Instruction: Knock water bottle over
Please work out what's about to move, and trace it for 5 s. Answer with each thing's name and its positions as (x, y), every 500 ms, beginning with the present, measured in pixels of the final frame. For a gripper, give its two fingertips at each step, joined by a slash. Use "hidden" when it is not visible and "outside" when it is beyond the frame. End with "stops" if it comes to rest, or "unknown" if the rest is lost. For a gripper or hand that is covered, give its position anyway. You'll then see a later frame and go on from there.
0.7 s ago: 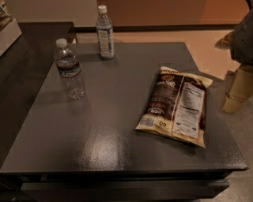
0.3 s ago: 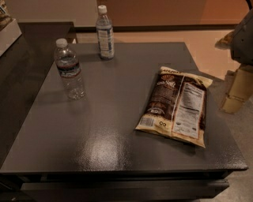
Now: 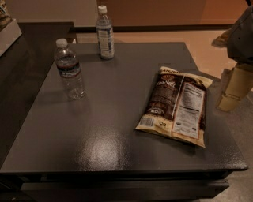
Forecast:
robot gripper with tan fingers: (220, 109)/(213, 43) (187, 101)/(188, 39) (155, 92)/(164, 35) (124, 84)/(139, 31) (93, 77)/(114, 29) (83, 79)/(103, 33) (73, 81)/(92, 37) (65, 82)/(83, 41) (60, 83)/(77, 43) (58, 80)/(70, 52) (65, 75)/(72, 60)

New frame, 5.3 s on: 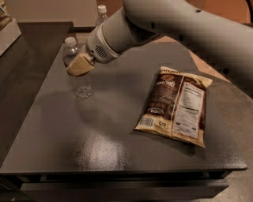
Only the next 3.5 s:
clear water bottle with dark label: (78, 69) (96, 69) (113, 70) (118, 71) (117, 75) (113, 80) (108, 84) (103, 89)
robot gripper with tan fingers: (70, 73)/(76, 59) (89, 73)/(95, 59) (108, 76)/(110, 62) (116, 80)/(117, 64) (117, 85)/(116, 69) (115, 91)/(112, 74) (110, 96)/(107, 78) (106, 101)/(101, 83)

